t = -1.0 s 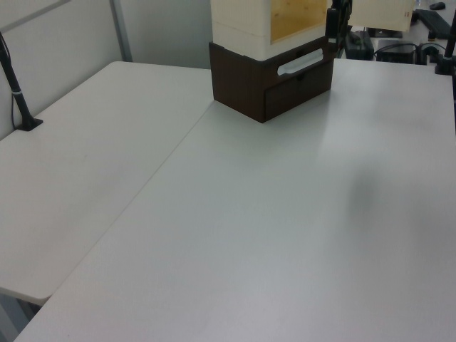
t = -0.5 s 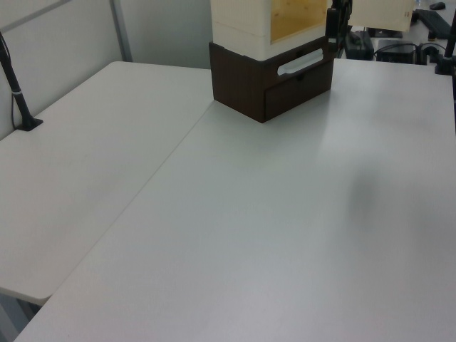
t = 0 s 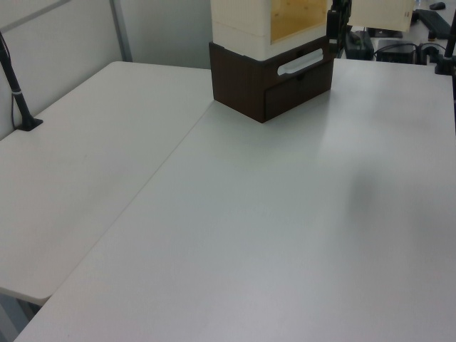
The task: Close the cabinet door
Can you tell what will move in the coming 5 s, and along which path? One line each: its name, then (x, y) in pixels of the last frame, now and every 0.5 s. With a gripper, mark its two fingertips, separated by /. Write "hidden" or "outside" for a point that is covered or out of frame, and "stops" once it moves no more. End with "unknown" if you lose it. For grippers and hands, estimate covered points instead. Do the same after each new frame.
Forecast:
cream cabinet door: (372, 11) (372, 11) (372, 11) (372, 11) (372, 11) (372, 11) (366, 13) (326, 16) (305, 16) stops
gripper: (342, 38)/(334, 52) (339, 46)/(339, 46) (347, 12)/(347, 12) outside outside outside outside outside outside (330, 1)/(330, 1) (334, 27)/(334, 27)

